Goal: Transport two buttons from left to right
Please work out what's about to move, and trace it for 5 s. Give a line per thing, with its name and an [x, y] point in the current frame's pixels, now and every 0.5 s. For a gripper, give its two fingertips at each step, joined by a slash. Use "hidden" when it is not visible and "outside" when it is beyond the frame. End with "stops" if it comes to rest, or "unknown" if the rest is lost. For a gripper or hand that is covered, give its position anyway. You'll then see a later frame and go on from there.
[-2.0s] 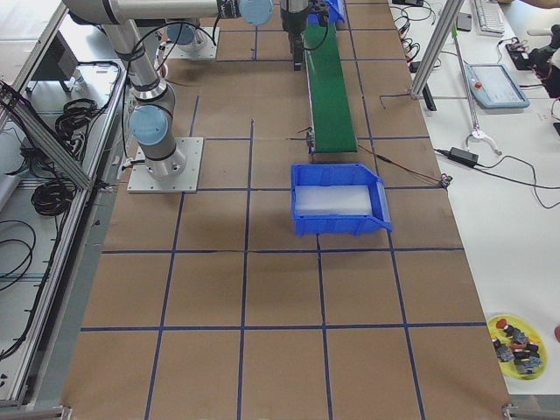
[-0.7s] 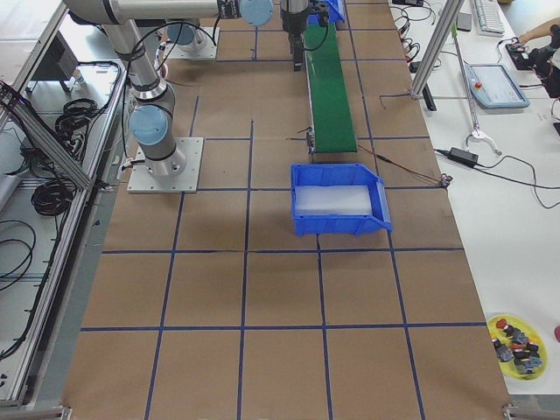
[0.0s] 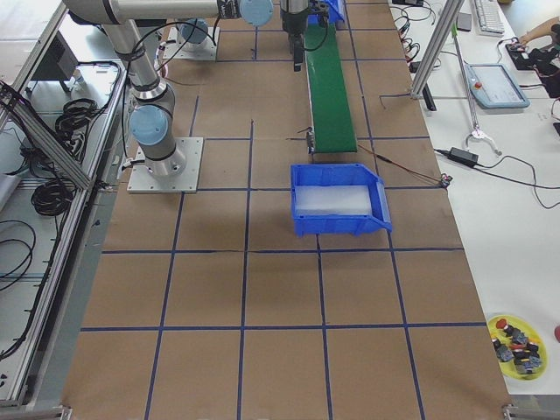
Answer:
robot's left gripper: outside outside outside outside/[291, 2] [292, 1]/[292, 10] [292, 5]/[292, 14] [293, 8]/[293, 14] [295, 4]/[295, 8] outside outside [310, 2]/[311, 6]

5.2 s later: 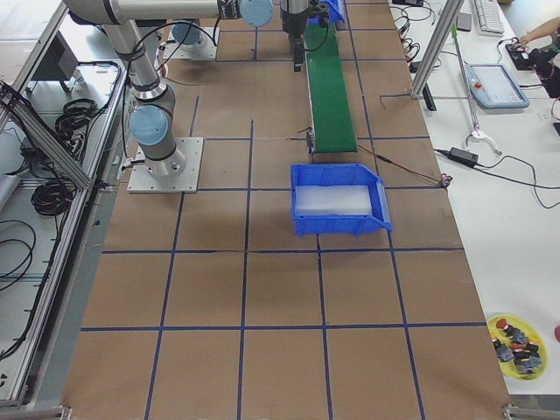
yellow-capped push button: hidden hidden hidden [318, 35] [318, 38] [319, 42] [319, 44] [320, 47] [320, 51] [321, 55] [321, 58]
robot's left gripper: [310, 12]/[311, 17] [310, 31]/[311, 36] [313, 30]/[314, 36] [319, 12]/[322, 22] outside/[320, 1] outside outside outside outside outside/[312, 7] [310, 4]/[311, 13]

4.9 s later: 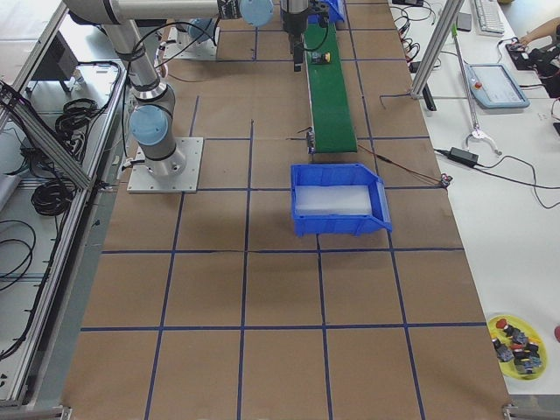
yellow-capped push button: [321, 58] [322, 60] [322, 63] [323, 67] [323, 71] [324, 75] [324, 78] [324, 82] [325, 85] [325, 88] [325, 92]
robot's left gripper: [310, 3]/[311, 12] [310, 5]/[311, 14] [312, 5]/[313, 14] [313, 8]/[313, 13] [316, 4]/[317, 8] outside outside outside [319, 7]/[320, 12] [319, 21]/[320, 26] [318, 28]/[318, 32]

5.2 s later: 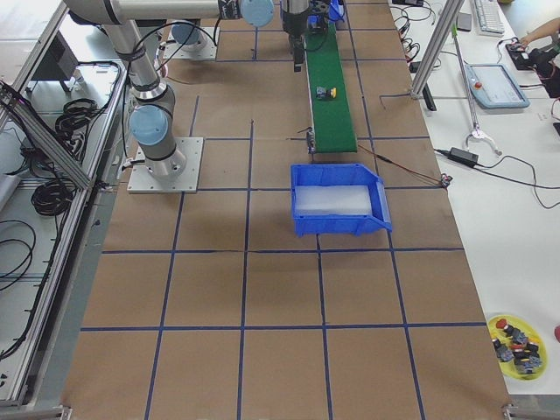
yellow-capped push button: [326, 93] [326, 97] [327, 101] [328, 105] [328, 108] [329, 112] [330, 116] [333, 113] [340, 114] [346, 134] [338, 177]
red-capped push button: [318, 29] [319, 32] [320, 34] [320, 36] hidden hidden hidden hidden hidden hidden [324, 58]
robot's left gripper: [319, 25]/[319, 31] [322, 9]/[323, 20] outside outside outside outside stops
robot's right gripper: [294, 55]/[297, 71] [294, 55]/[297, 71] [294, 55]/[298, 71] [315, 64]/[319, 80] [333, 87]/[337, 104] [332, 101]/[335, 118] [329, 109]/[332, 125] [328, 116]/[330, 123] [338, 108]/[339, 115] [349, 135]/[352, 145] [334, 174]/[338, 184]

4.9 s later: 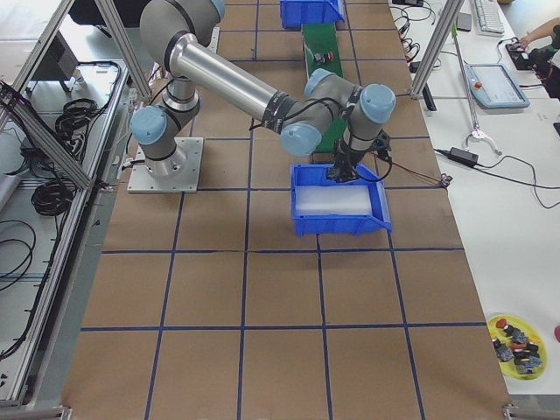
yellow-capped push button: [339, 174] [330, 188] [322, 198] [318, 200] stops
red-capped push button: [324, 58] [324, 61] [325, 64] [325, 67] [326, 69] [326, 73] [326, 76] [326, 79] [327, 81] [327, 83] [328, 87]
robot's right gripper: [337, 170]/[341, 180] [327, 186]/[331, 196] [318, 196]/[321, 206] [314, 200]/[317, 210] [312, 195]/[318, 213] [319, 184]/[327, 207] [336, 151]/[342, 173] [336, 98]/[336, 118] [327, 67]/[327, 84] [326, 73]/[326, 89] [330, 79]/[330, 95]

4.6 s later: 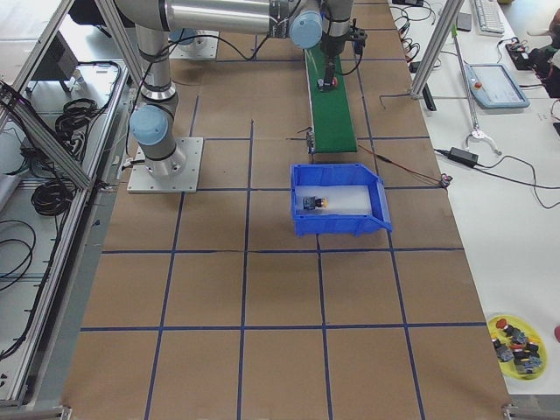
red-capped push button: [327, 84] [328, 88] [329, 91] [329, 94] [330, 98] [330, 102] [331, 106] [331, 109] [332, 112] [332, 114] [335, 116]
robot's right gripper: [326, 74]/[325, 91] [331, 81]/[331, 97] [333, 87]/[333, 104] [329, 90]/[328, 107] [328, 92]/[328, 108] [336, 95]/[336, 111] [337, 95]/[338, 112] [336, 97]/[337, 114] [334, 103]/[335, 120] [332, 111]/[333, 124] [334, 114]/[334, 121]

